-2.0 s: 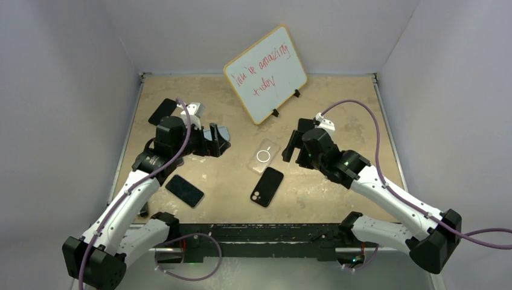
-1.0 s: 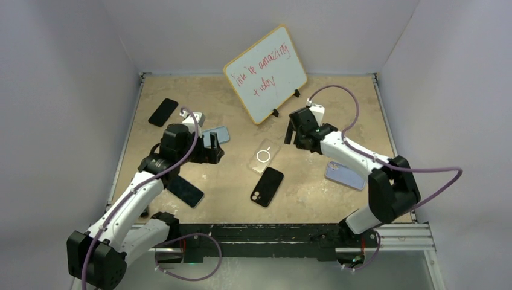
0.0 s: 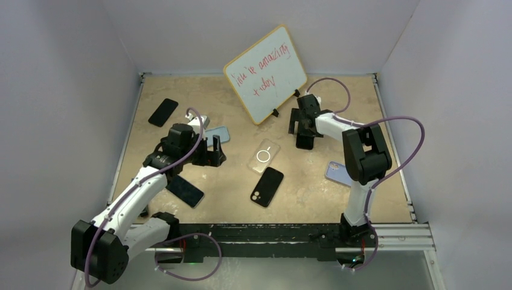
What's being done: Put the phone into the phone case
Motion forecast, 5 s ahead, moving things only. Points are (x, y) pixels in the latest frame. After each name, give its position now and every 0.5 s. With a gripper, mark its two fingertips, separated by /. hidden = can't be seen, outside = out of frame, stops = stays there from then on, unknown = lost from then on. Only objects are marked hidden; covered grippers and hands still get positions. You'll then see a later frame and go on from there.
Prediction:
black phone: (306, 134) (305, 144) (305, 153) (304, 163) (302, 164) (299, 167) (299, 166) (297, 163) (292, 162) (276, 167) (252, 167)
light blue phone case: (213, 137) (213, 137) (213, 137) (213, 137) (213, 137) (213, 137) (213, 136) (216, 140) (227, 155) (232, 168) (233, 171)
robot's left gripper: (205, 155)/(225, 157) (214, 159)/(231, 161) (231, 170)/(244, 172) (202, 147)/(217, 142) (201, 152)/(207, 141) (201, 151)/(205, 140) (203, 146)/(205, 141) (204, 146)/(205, 145) (214, 155)/(215, 154) (221, 166)/(228, 164) (201, 148)/(218, 140)
robot's right gripper: (295, 132)/(315, 134) (298, 134)/(313, 136) (297, 151)/(313, 153) (297, 161)/(313, 163) (294, 161)/(310, 163) (291, 165)/(307, 166) (291, 164)/(307, 166) (289, 161)/(305, 162) (286, 160)/(301, 161) (269, 171)/(284, 170) (245, 167)/(260, 165)

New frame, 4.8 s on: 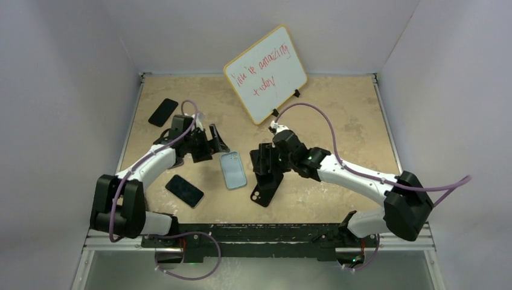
black phone: (262, 168) (239, 166) (231, 169) stops
robot's left gripper: (213, 157)/(229, 150) (187, 139)/(207, 133) (193, 154)/(210, 147) (203, 160)/(215, 154) (207, 162)/(217, 156) (210, 165)/(218, 160) (212, 168)/(219, 164) (218, 171)/(223, 167) (223, 171)/(225, 170) stops
robot's right gripper: (255, 169)/(270, 167) (232, 165)/(247, 164) (222, 168)/(236, 168) (222, 169)/(237, 169) (222, 168)/(237, 167) (221, 167)/(239, 166) (228, 166)/(241, 165) (232, 167)/(245, 166) (235, 172)/(245, 171) (235, 171)/(243, 171) (237, 178)/(245, 177)

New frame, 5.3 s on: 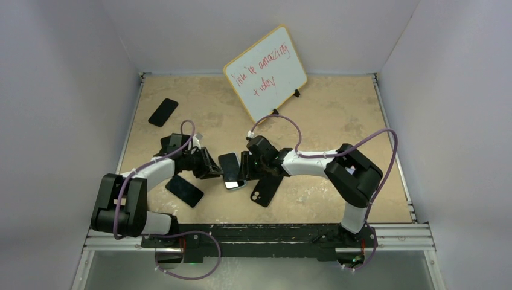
black phone: (231, 171) (231, 171) (231, 171) (231, 172) (232, 172) (231, 172) (231, 172) (230, 171) (230, 171) (240, 159) (240, 161)
light blue phone case: (233, 171) (233, 172) (232, 172) (232, 173) (232, 173) (232, 173) (231, 172) (231, 172) (230, 172) (241, 159) (241, 161)
robot's left gripper: (220, 174)/(223, 172) (223, 179)/(224, 178) (223, 178)/(225, 176) (216, 165)/(220, 162) (219, 171)/(223, 168) (222, 170)/(223, 169) (222, 170)/(223, 169) (221, 171)/(222, 170) (221, 173)/(223, 172) (216, 153)/(227, 148) (225, 141)/(229, 142)
robot's right gripper: (238, 179)/(246, 179) (238, 180)/(244, 180) (237, 182)/(244, 182) (234, 174)/(246, 174) (230, 171)/(242, 172) (230, 167)/(240, 170) (230, 165)/(238, 169) (230, 165)/(235, 167) (231, 166)/(232, 166) (244, 154)/(244, 154) (244, 156)/(244, 156)

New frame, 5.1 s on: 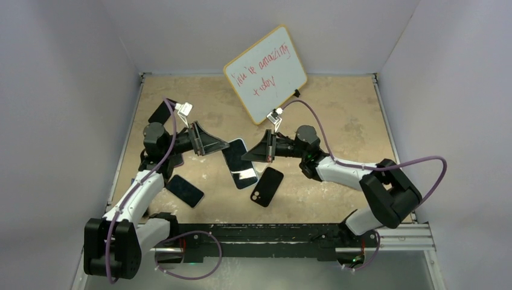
black phone: (239, 163) (239, 162) (239, 161) (238, 158) (238, 155) (238, 145) (239, 139) (240, 138) (241, 141) (243, 150) (243, 154)
light blue phone case: (240, 163) (239, 162) (239, 161) (238, 158) (238, 155) (238, 145) (239, 139) (240, 138) (241, 141) (243, 150) (243, 154)
robot's left gripper: (226, 143)/(229, 144) (228, 144)/(228, 144) (228, 145)/(228, 145) (227, 139)/(227, 138) (226, 136)/(227, 135) (226, 141)/(228, 139) (229, 151)/(230, 147) (233, 153)/(234, 152) (232, 150)/(234, 147) stops
robot's right gripper: (242, 157)/(242, 157) (241, 154)/(241, 154) (241, 155)/(241, 155) (241, 151)/(241, 151) (241, 149)/(241, 149) (243, 140)/(243, 140) (243, 131)/(243, 132) (244, 133)/(245, 133) (246, 135)/(246, 135) (247, 144)/(247, 145) (247, 149)/(249, 150)

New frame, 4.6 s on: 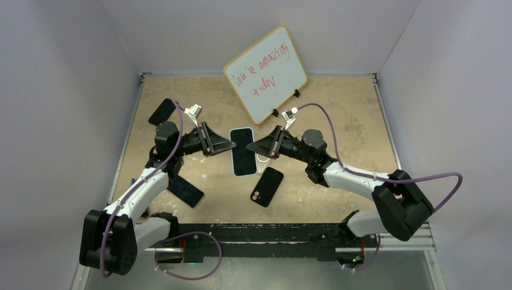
black phone: (243, 151) (242, 155) (257, 151) (285, 148) (305, 148) stops
light blue phone case: (243, 151) (242, 155) (257, 151) (286, 149) (306, 149) stops
dark phone with silver edge: (185, 191) (185, 191) (185, 191) (185, 191) (185, 191) (185, 191) (185, 191) (185, 191) (184, 192) (186, 192) (199, 187)
robot's left gripper: (235, 144)/(235, 144) (234, 148)/(235, 147) (227, 147)/(234, 145) (219, 156)/(232, 157) (218, 158)/(231, 159) (203, 160)/(220, 157) (181, 174)/(201, 162) (174, 192)/(192, 176) (176, 200)/(192, 183) (179, 200)/(192, 186) (194, 193)/(207, 180)
robot's right gripper: (247, 146)/(247, 146) (248, 150)/(248, 150) (262, 146)/(262, 146) (300, 137)/(300, 137) (308, 139)/(312, 141) (308, 134)/(324, 141) (298, 138)/(317, 144) (289, 144)/(308, 149) (285, 148)/(303, 152) (259, 159)/(277, 159) (240, 176)/(255, 174)

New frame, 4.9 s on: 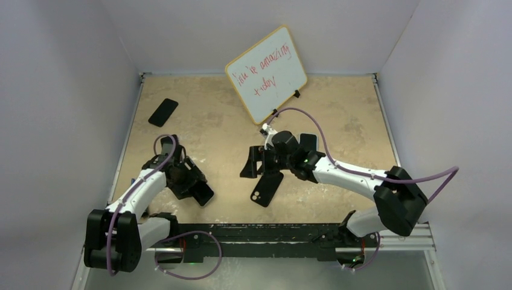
dark phone with silver edge: (198, 187) (207, 183) (211, 183) (216, 185) (230, 175) (263, 163) (282, 160) (287, 160) (287, 160) (285, 162) (278, 165)
clear case with white ring: (263, 156) hidden (263, 156) (263, 156) (263, 156) (263, 156) (264, 156) (268, 157) (258, 154) (241, 163) (236, 174)
robot's left gripper: (192, 194)/(205, 181) (203, 188)/(215, 176) (209, 188)/(220, 176) (210, 187)/(222, 175) (211, 174)/(224, 163) (223, 170)/(233, 164) (245, 167)/(253, 163) (250, 163)/(254, 162) (239, 157)/(240, 156) (219, 153)/(221, 153) (219, 160)/(221, 161)
robot's right gripper: (241, 174)/(256, 172) (233, 182)/(244, 180) (218, 186)/(228, 183) (223, 189)/(223, 189) (240, 186)/(240, 186) (271, 174)/(271, 174) (286, 172)/(287, 172) (289, 173)/(289, 173) (289, 173)/(289, 173) (288, 174)/(288, 174) (282, 178)/(282, 178)

